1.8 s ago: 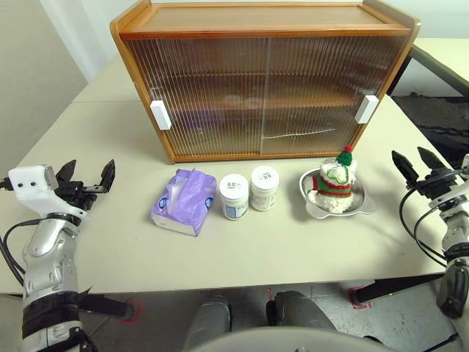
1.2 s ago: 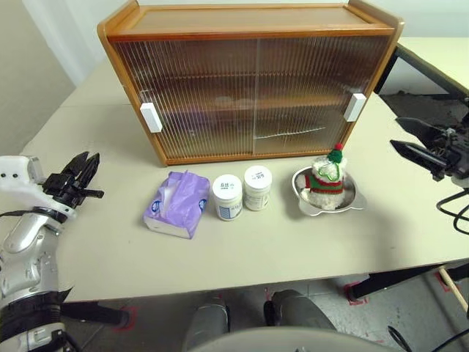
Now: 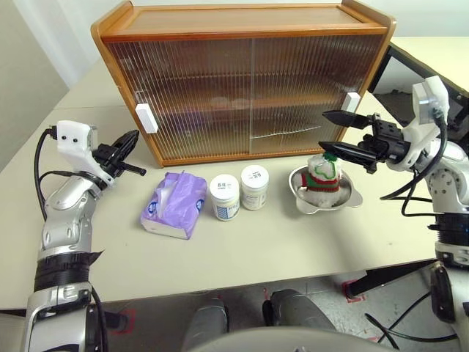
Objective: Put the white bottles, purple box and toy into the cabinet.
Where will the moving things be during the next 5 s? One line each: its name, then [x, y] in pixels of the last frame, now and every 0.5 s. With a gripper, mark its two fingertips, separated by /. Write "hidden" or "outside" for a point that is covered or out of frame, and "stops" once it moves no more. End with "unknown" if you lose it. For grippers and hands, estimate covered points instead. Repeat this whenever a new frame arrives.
ribbed glass sliding door: [191, 97] [198, 95] [206, 94] [218, 94] [245, 93] [266, 93] [281, 92] [296, 91] [302, 90] [303, 90] [297, 92]
purple tissue pack: [174, 205] [179, 203] [184, 201] [184, 200] [181, 201] [179, 202] stops
white bottle with blue label: [225, 197] [229, 196] [235, 195] [234, 194] [231, 194] stops
white bottle with blue label: [254, 188] [259, 187] [264, 187] [263, 186] [260, 186] [258, 185] [255, 185] [258, 185] [261, 185] [261, 185] [257, 185]
left gripper: [136, 130]/[138, 131] [143, 125]/[145, 127] [150, 121]/[152, 123] [163, 117]/[165, 119] [189, 115]/[191, 118] [210, 116]/[212, 118] [225, 114]/[226, 116] [238, 111]/[239, 113] [210, 117]/[225, 129] [160, 164]/[183, 172] [157, 192]/[177, 196]
right gripper: [318, 143]/[322, 114] [314, 145]/[318, 115] [312, 147]/[316, 116] [313, 149]/[316, 117] [313, 146]/[316, 116] [311, 145]/[315, 116] [312, 149]/[317, 121] [314, 152]/[319, 124] [311, 154]/[315, 124] [308, 154]/[311, 124] [305, 154]/[308, 124]

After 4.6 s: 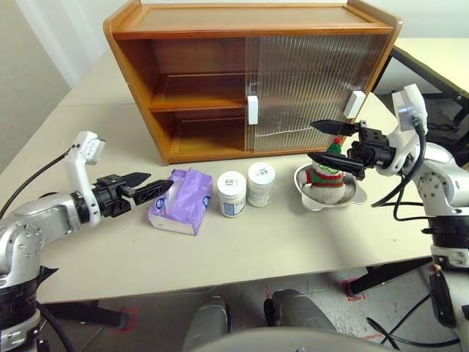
ribbed glass sliding door: [303, 90] [296, 92] [298, 92] [297, 92] [299, 93] [298, 93] [296, 94] [294, 94] stops
purple tissue pack: [181, 202] [177, 204] [175, 190] [172, 150] [180, 122] [182, 103] [185, 84] [188, 85] [188, 89] [189, 89] [192, 86]
white bottle with blue label: [232, 194] [227, 196] [228, 196] [228, 196] [228, 196] [228, 196] stops
left gripper: [151, 175]/[174, 181] [158, 197]/[178, 200] [158, 188]/[166, 190] [156, 151]/[159, 153] [162, 125]/[166, 126] [165, 106]/[169, 107] [167, 87]/[171, 88] [164, 75]/[180, 76] [164, 71]/[188, 73] [157, 77]/[170, 82] [174, 91]/[177, 93]
right gripper: [307, 154]/[310, 124] [305, 154]/[308, 124] [303, 154]/[306, 123] [300, 155]/[304, 123] [299, 155]/[303, 124] [299, 155]/[302, 124] [298, 155]/[302, 123] [297, 156]/[301, 125] stops

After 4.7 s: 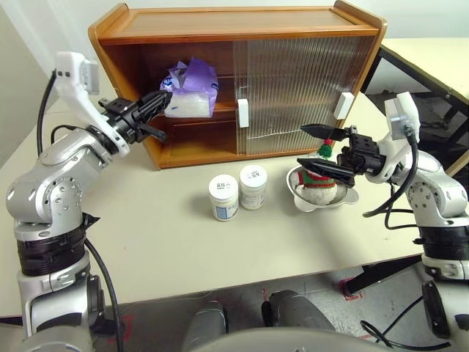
purple tissue pack: [190, 89] [193, 84] [196, 78] [198, 76] [197, 77] [194, 77] [194, 77] [194, 78] [194, 78] [196, 77] [199, 76]
white bottle with blue label: [224, 198] [225, 198] [225, 197] [224, 198] [221, 198] [220, 198] [220, 198] [220, 197] [220, 197] [198, 173] [179, 147]
left gripper: [169, 91]/[172, 93] [177, 91]/[180, 93] [185, 90]/[187, 92] [189, 95]/[196, 99] [196, 128]/[210, 141] [194, 186]/[209, 210] [205, 200]/[218, 227] [214, 195]/[228, 219] [219, 195]/[234, 215] [197, 173]/[215, 187] [176, 149]/[197, 158]
right gripper: [297, 160]/[300, 128] [296, 159]/[300, 127] [294, 159]/[299, 127] [294, 159]/[298, 128] [295, 162]/[298, 129] [294, 161]/[295, 128] [293, 160]/[294, 128] [293, 160]/[295, 129] [293, 161]/[294, 130] stops

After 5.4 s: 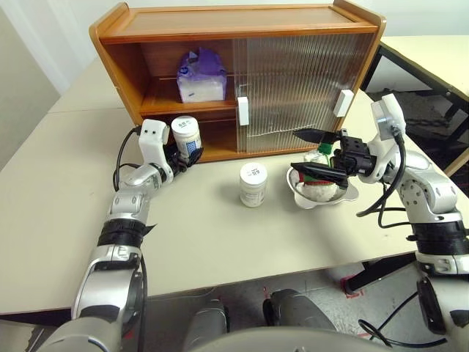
white bottle with blue label: [188, 139] [191, 140] [193, 138] [200, 135] [204, 134] [205, 132] [204, 130] [202, 130] [201, 128] [202, 127] [206, 125]
left gripper: [182, 142]/[203, 148] [185, 143]/[206, 150] [186, 141]/[207, 148] [193, 139]/[214, 145] [196, 136]/[218, 143] [196, 134]/[218, 140] [191, 131]/[217, 141] [184, 131]/[211, 141] [180, 132]/[200, 137] [185, 131]/[189, 132] [192, 123]/[196, 125]

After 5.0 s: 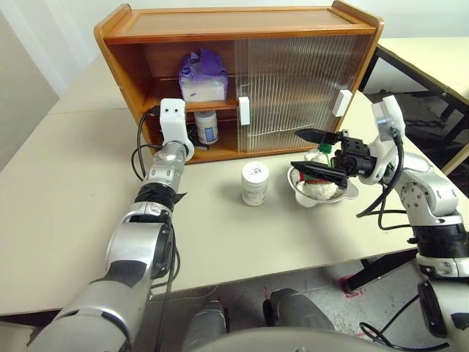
ribbed glass sliding door: [292, 92] [293, 92] [293, 92] [287, 92] [289, 91] [289, 91] [288, 91] [284, 91] stops
purple tissue pack: [203, 76] [204, 76] [204, 76] [199, 77] stops
white bottle with blue label: [206, 125] [220, 125] [226, 124] [224, 124] stops
white bottle with blue label: [254, 184] [256, 184] [256, 184] [253, 185] [253, 185] [252, 185] [252, 185] [240, 176] [213, 157] [196, 143] [192, 134]
left gripper: [192, 123]/[196, 125] [206, 122]/[210, 124] [213, 121]/[216, 122] [202, 144]/[212, 146] [209, 168]/[224, 182] [225, 183]/[240, 205] [246, 186]/[261, 207] [237, 176]/[254, 192] [208, 159]/[227, 168] [189, 145]/[210, 152] [185, 138]/[205, 143]

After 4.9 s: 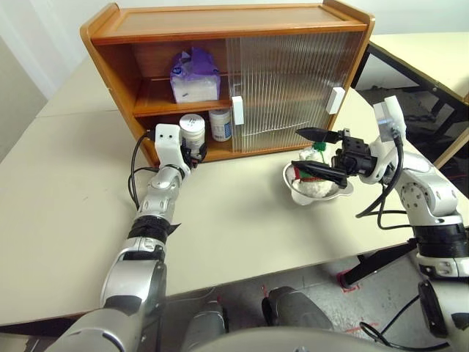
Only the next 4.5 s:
ribbed glass sliding door: [284, 91] [284, 91] [284, 91] [285, 91] [286, 91] [295, 90] [296, 90] [295, 90] [290, 90] [275, 91]
purple tissue pack: [195, 76] [196, 76] [196, 76] [197, 76] [197, 76] [205, 74] [205, 74] [205, 74] [202, 76] [195, 77]
left gripper: [185, 139]/[206, 144] [182, 133]/[203, 139] [181, 133]/[202, 138] [177, 132]/[205, 138] [180, 142]/[207, 147] [221, 145]/[234, 153] [259, 125]/[262, 126] [266, 114]/[269, 116] [256, 107]/[259, 109] [242, 107]/[245, 109]

